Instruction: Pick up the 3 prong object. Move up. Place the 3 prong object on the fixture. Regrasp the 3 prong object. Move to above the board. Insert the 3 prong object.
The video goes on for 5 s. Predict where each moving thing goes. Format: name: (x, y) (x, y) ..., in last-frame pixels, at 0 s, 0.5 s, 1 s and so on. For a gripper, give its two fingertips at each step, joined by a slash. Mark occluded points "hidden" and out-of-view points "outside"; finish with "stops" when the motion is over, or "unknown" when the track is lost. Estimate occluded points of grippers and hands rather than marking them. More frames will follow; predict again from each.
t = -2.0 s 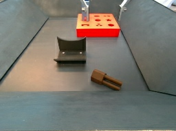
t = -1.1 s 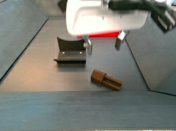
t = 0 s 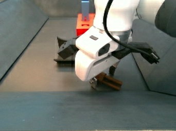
brown three-prong object: (106, 80) (107, 79) (108, 79) (108, 74) (108, 68) (109, 60) (113, 42) (108, 31) (91, 28) (80, 27) (72, 24)
gripper: (95, 85)/(111, 74) (100, 81)/(107, 76) (101, 82)/(107, 76) (99, 80)/(106, 75) (100, 72)/(108, 67) (101, 62)/(109, 58) (103, 46)/(112, 42) (97, 35)/(107, 32) (83, 31)/(93, 30) (75, 30)/(84, 30) (68, 27)/(77, 27)

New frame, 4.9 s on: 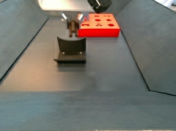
brown three-prong object: (73, 27) (70, 12) (71, 12) (72, 25) (72, 43) (72, 45) (71, 46) stops
gripper: (69, 29)/(79, 29) (64, 15)/(75, 15) (65, 12)/(76, 12) (66, 23)/(76, 22) (67, 39)/(76, 39) (61, 44)/(80, 43) (58, 31)/(79, 30) (57, 16)/(79, 15) (58, 4)/(81, 2) (58, 6)/(81, 3) (58, 6)/(81, 4)

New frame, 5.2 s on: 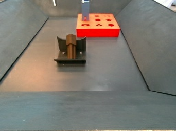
brown three-prong object: (71, 46) (71, 46) (71, 46) (71, 46) (71, 46) (71, 46) (72, 43) (73, 30) (74, 17) (76, 5) hidden
gripper: (58, 6)/(81, 3) (58, 4)/(82, 3) (58, 4)/(82, 2) (59, 11)/(83, 9) (61, 28)/(83, 26) (63, 40)/(83, 38) (68, 44)/(77, 44) (69, 33)/(78, 33) (70, 16)/(80, 16) outside outside

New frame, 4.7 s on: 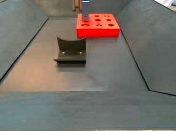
brown three-prong object: (77, 1) hidden hidden hidden hidden hidden (100, 0) (99, 7) (98, 13) (99, 15) (99, 15)
gripper: outside outside outside outside outside outside outside (95, 2)/(101, 3) (96, 11)/(101, 12) stops

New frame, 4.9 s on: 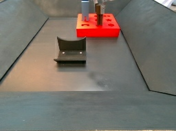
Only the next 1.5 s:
brown three-prong object: (99, 15) (98, 17) (97, 19) (96, 20)
gripper: (97, 12)/(101, 13) (96, 12)/(101, 13) (94, 17)/(98, 19) (94, 18)/(98, 20)

